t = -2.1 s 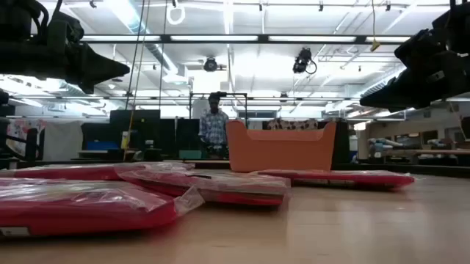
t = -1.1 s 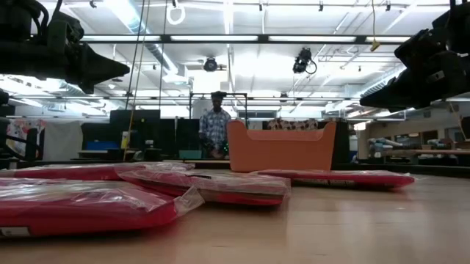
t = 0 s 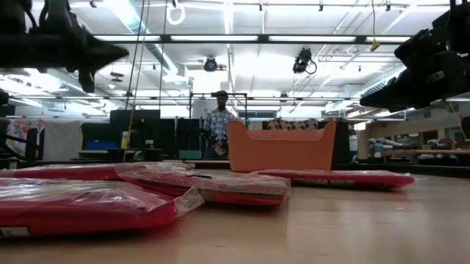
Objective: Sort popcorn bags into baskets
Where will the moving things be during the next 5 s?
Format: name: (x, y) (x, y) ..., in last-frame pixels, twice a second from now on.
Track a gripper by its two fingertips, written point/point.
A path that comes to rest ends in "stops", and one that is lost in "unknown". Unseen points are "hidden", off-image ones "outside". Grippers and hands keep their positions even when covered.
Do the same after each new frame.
robot's left gripper: (130, 54)/(130, 53) (119, 16)/(119, 14) (123, 14)/(122, 13) (145, 48)/(146, 41) (117, 89)/(118, 70) (102, 131)/(106, 118) (83, 140)/(85, 129) (87, 141)/(80, 138) (105, 154)/(90, 158) (112, 124)/(108, 122) (94, 154)/(84, 163)
robot's right gripper: (361, 104)/(360, 104) (356, 92)/(355, 92) (355, 43)/(355, 45) (363, 29)/(363, 32) (353, 24)/(353, 26) (334, 20)/(334, 23) (318, 21)/(318, 23) (314, 17)/(314, 19) outside/(306, 2) (306, 1)/(306, 3) (303, 2)/(303, 5)

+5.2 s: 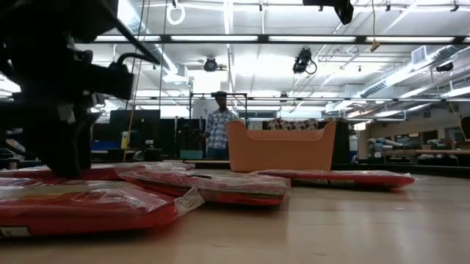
red popcorn bag: (70, 174) (67, 170) (131, 117) (230, 82) (265, 90) (270, 127) hidden hidden hidden hidden hidden
robot's left gripper: (85, 169)/(73, 183) (73, 181)/(69, 186) (132, 105)/(132, 105) (243, 67)/(243, 67) (270, 75)/(270, 75) (268, 130)/(268, 130) (266, 111)/(270, 112) (204, 122)/(212, 118) (184, 149)/(209, 151) (171, 166)/(193, 171) (167, 173)/(174, 175)
robot's right gripper: (303, 1)/(303, 4) (302, 0)/(302, 2) (301, 2)/(301, 4) (301, 0)/(302, 2) (304, 1)/(304, 3) (304, 1)/(304, 3) (304, 2)/(304, 4) (304, 2)/(305, 4) outside stops

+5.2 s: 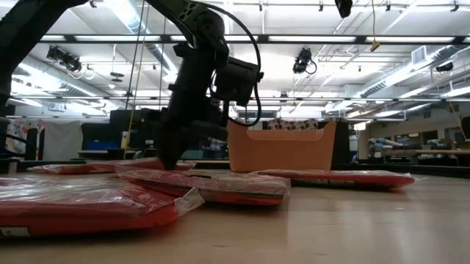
red popcorn bag: (142, 166) (160, 143) (223, 126) (273, 112) hidden hidden hidden hidden hidden hidden hidden
red popcorn bag: (85, 169) (85, 169) (85, 169) (85, 169) (85, 169) (85, 169) (85, 169) (85, 169) (84, 168) (95, 159) (173, 120)
robot's left gripper: (163, 172)/(164, 173) (198, 126)/(199, 125) (286, 75)/(286, 75) (272, 115)/(272, 116) (275, 103)/(280, 102) (188, 113)/(186, 107) (120, 135)/(125, 135) (106, 152)/(115, 155) (95, 167)/(103, 169) (87, 170)/(87, 171) (167, 116)/(168, 115)

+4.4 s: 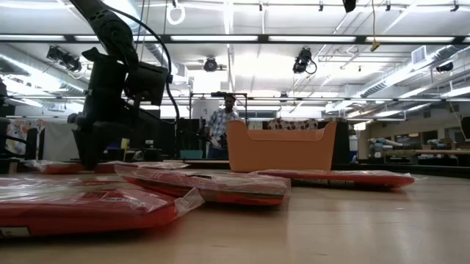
red popcorn bag: (79, 167) (157, 128) (222, 92) (261, 82) (266, 101) hidden hidden hidden hidden hidden hidden
robot's left gripper: (86, 170)/(89, 172) (144, 136)/(144, 136) (228, 66)/(228, 65) (261, 83)/(262, 83) (259, 105)/(260, 105) (257, 103)/(260, 103) (221, 89)/(223, 88) (150, 126)/(146, 127) (136, 150)/(127, 152) (140, 155)/(131, 159) (144, 154)/(136, 158)

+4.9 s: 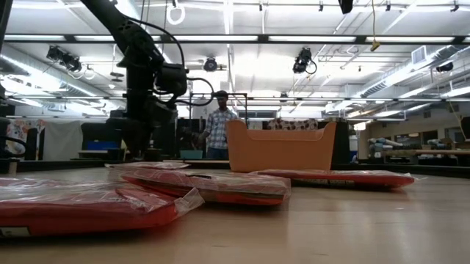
red popcorn bag: (148, 166) (148, 166) (146, 166) (139, 162) (166, 131) (219, 83) hidden hidden hidden hidden hidden
robot's left gripper: (144, 154)/(137, 158) (141, 162)/(134, 166) (139, 168)/(133, 172) (123, 168)/(123, 168) (141, 121)/(141, 121) (208, 65)/(208, 65) (256, 48)/(256, 48) (259, 92)/(259, 92) (259, 102)/(260, 102) (272, 67)/(273, 63) (203, 64)/(203, 58)

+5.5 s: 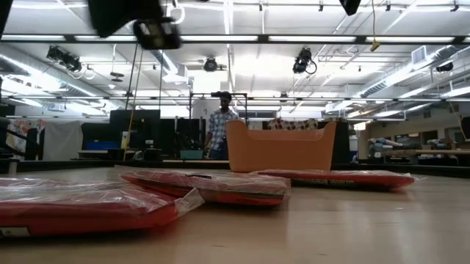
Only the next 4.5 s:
robot's left gripper: (94, 34)/(90, 30) outside outside outside outside outside outside outside outside outside

